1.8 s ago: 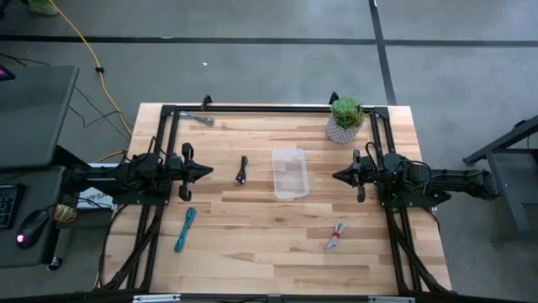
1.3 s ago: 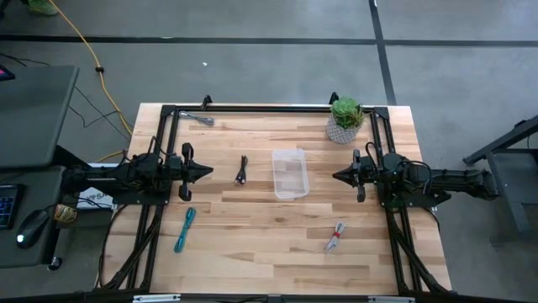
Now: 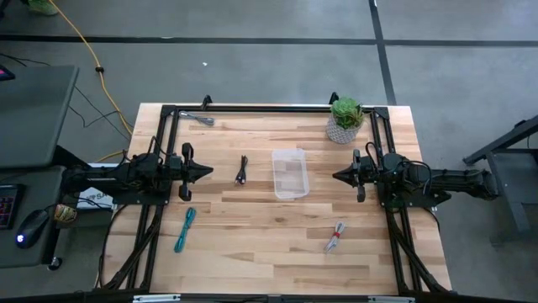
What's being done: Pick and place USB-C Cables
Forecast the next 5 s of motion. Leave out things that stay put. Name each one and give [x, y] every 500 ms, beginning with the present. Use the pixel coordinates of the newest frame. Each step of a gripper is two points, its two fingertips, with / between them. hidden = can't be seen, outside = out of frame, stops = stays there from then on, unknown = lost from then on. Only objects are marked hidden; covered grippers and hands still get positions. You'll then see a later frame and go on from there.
robot's right gripper: [333, 176]/[333, 176] [333, 176]/[333, 176] [342, 164]/[342, 164] [331, 195]/[330, 185] [340, 236]/[340, 226] [340, 244]/[337, 234] [338, 241]/[334, 231] [338, 238]/[337, 236] [338, 237]/[337, 236] [338, 238]/[338, 236] [336, 233]/[336, 232]

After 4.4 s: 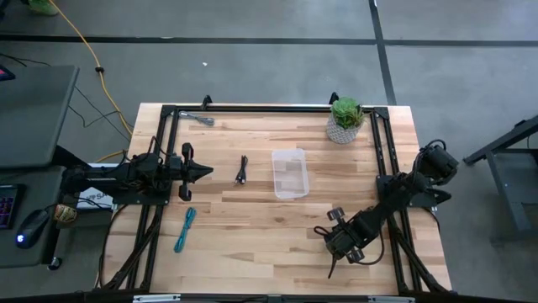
white cable with red tie: hidden hidden [334, 223] [314, 218] [286, 198] [293, 176] [291, 176] [288, 158] [287, 147] hidden hidden
robot's right gripper: [338, 238]/[338, 236] [338, 235]/[337, 234] [336, 226]/[336, 224] [317, 219]/[317, 217] [278, 203]/[277, 201] [287, 180]/[287, 179] [286, 180]/[286, 178] [277, 166]/[277, 165] [289, 162]/[290, 160] [290, 166]/[290, 165] [292, 165]/[292, 164]

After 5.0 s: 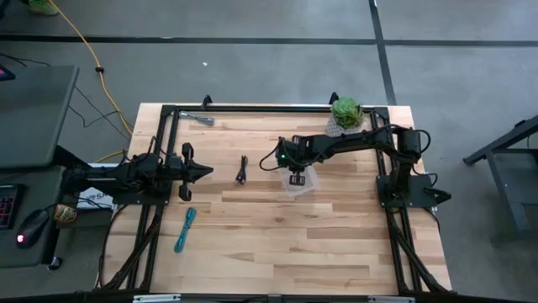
robot's left gripper: [213, 170]/[213, 170] [213, 170]/[213, 170] [213, 170]/[213, 170] [213, 170]/[213, 170] [213, 170]/[213, 170] [213, 170]/[213, 170] [212, 170]/[212, 170] [212, 170]/[212, 170] [212, 168]/[212, 168] [210, 164]/[209, 170] [221, 154]/[223, 166]
robot's right gripper: [292, 165]/[292, 164] [292, 166]/[293, 161] [294, 168]/[295, 159] [297, 165]/[298, 155] [311, 185]/[312, 175] [314, 179]/[313, 167] [317, 178]/[316, 166] [316, 179]/[314, 167] [315, 181]/[314, 169] [314, 177]/[314, 165] [314, 176]/[314, 164]

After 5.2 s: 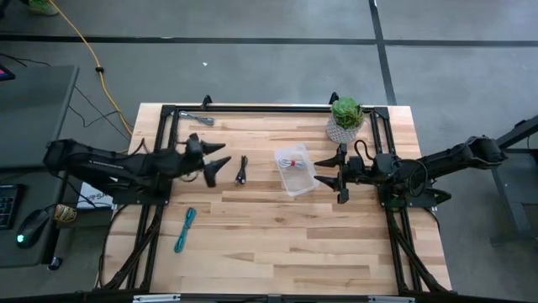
black coiled cable: [241, 170] [241, 170] [241, 170] [241, 170] [241, 170] [242, 169] [244, 163] [246, 158] [247, 155] [242, 162] [237, 170]
robot's left gripper: [226, 145]/[231, 156] [241, 145]/[247, 155] [244, 153]/[252, 161] [238, 159]/[247, 167] [240, 163]/[249, 170] [239, 164]/[248, 171] [243, 167]/[244, 168] [241, 168]/[241, 168] [251, 154]/[252, 154] [245, 170]/[245, 171] [238, 172]/[238, 173]

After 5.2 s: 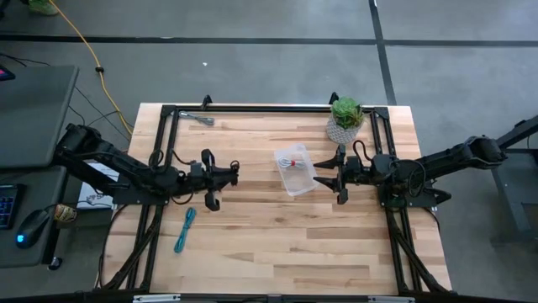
white cable with red tie: [292, 162] [292, 162] [292, 162] hidden hidden hidden hidden hidden hidden hidden [270, 167]
black coiled cable: [235, 173] [263, 164] [289, 160] [304, 169] [301, 169] [293, 172] hidden hidden hidden hidden [273, 176]
clear plastic container: [296, 170] [296, 170] [296, 170] [296, 170] [296, 170] [289, 171] [279, 173] stops
robot's left gripper: [238, 172]/[238, 173] [243, 167]/[244, 167] [294, 160]/[294, 160] [304, 168]/[304, 168] [302, 170]/[302, 171] [296, 173]/[296, 173] [279, 175]/[279, 175] [276, 174]/[277, 177] [275, 171]/[277, 181] [275, 165]/[278, 177] [269, 164]/[273, 177]

